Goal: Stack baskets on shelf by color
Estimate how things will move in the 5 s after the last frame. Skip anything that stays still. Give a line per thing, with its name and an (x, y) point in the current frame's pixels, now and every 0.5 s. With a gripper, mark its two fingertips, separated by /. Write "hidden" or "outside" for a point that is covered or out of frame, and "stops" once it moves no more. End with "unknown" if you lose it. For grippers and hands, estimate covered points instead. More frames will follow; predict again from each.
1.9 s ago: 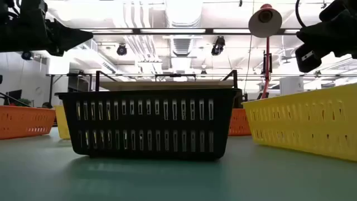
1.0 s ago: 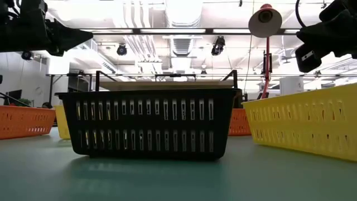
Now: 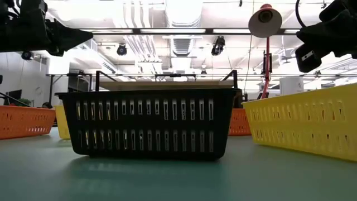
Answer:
robot's left gripper: (92, 41)/(92, 41) (92, 41)/(92, 41) (92, 41)/(92, 41) (92, 41)/(92, 41) (82, 9)/(82, 9) outside outside outside (173, 29)/(173, 29) (90, 88)/(90, 88) (93, 99)/(91, 99)
robot's right gripper: (301, 42)/(299, 43) (301, 42)/(299, 43) (301, 42)/(300, 43) (304, 55)/(302, 56) (297, 41)/(295, 43) (286, 16)/(285, 17) outside outside outside outside outside

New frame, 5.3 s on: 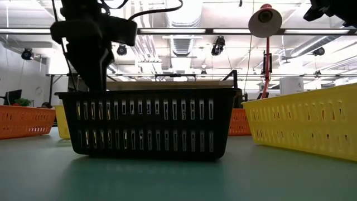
yellow plastic basket: (89, 122) (89, 122) (102, 89) (114, 56) (153, 21) (143, 52) (136, 66) (132, 70) stops
robot's left gripper: (112, 99)/(109, 99) (100, 117)/(98, 119) (96, 118)/(96, 118) (105, 44)/(105, 44) outside (139, 49)/(139, 49) (131, 65)/(131, 65) (131, 66)/(130, 66) (131, 65)/(128, 67) (142, 50)/(140, 52) (166, 63)/(166, 63)

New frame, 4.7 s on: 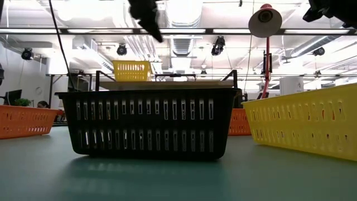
yellow plastic basket: (132, 71) (132, 71) (131, 71) (127, 72) stops
robot's left gripper: (165, 43)/(164, 43) (158, 69)/(158, 69) (153, 69)/(153, 70) (148, 70)/(148, 70) (147, 60)/(147, 60) outside outside outside outside (122, 1)/(122, 1) outside
robot's right gripper: outside outside outside outside outside (281, 1)/(281, 2) (256, 2)/(256, 2) (236, 24)/(235, 24) (218, 53)/(217, 53) (212, 99)/(206, 98) (215, 117)/(201, 113)

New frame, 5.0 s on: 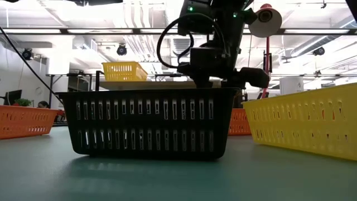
black plastic basket: hidden hidden hidden (163, 52) (162, 30) (172, 52) (168, 66) (166, 72) stops
robot's right gripper: (215, 117)/(201, 113) (209, 125)/(206, 124) (196, 105)/(196, 105) (165, 38)/(165, 38) (165, 19)/(165, 19) (169, 52)/(169, 52) (164, 70)/(164, 70) (160, 70)/(160, 70) (163, 65)/(164, 63) (187, 55)/(188, 55) (188, 72)/(188, 72)

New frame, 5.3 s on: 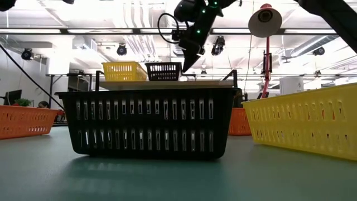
robot's left gripper: outside outside outside outside (124, 8)/(124, 8) (126, 31)/(126, 31) (135, 67)/(135, 67) (142, 71)/(142, 71) (139, 50)/(139, 50) outside outside
robot's right gripper: (182, 72)/(182, 72) (182, 71)/(182, 71) (179, 70)/(179, 70) (190, 58)/(190, 58) (198, 42)/(198, 42) (221, 29)/(221, 29) (236, 30)/(236, 30) (237, 29)/(237, 29) (234, 33)/(234, 33) (230, 40)/(230, 42) (226, 77)/(232, 82)

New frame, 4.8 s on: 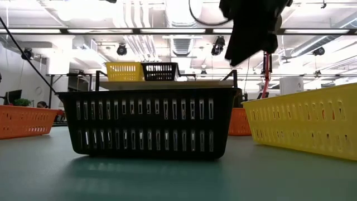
orange plastic basket: (239, 122) (239, 122) (239, 122) (237, 110) (235, 89) (220, 41) (206, 29) (203, 58) (202, 69) stops
robot's right gripper: (227, 59)/(231, 65) (221, 96)/(228, 98) (221, 122)/(228, 121) (228, 115)/(229, 115) (239, 83)/(239, 83) (237, 13)/(237, 13) (210, 29)/(210, 29) (206, 57)/(206, 57) (205, 67)/(205, 67) (206, 68)/(205, 68) (196, 39)/(196, 41)

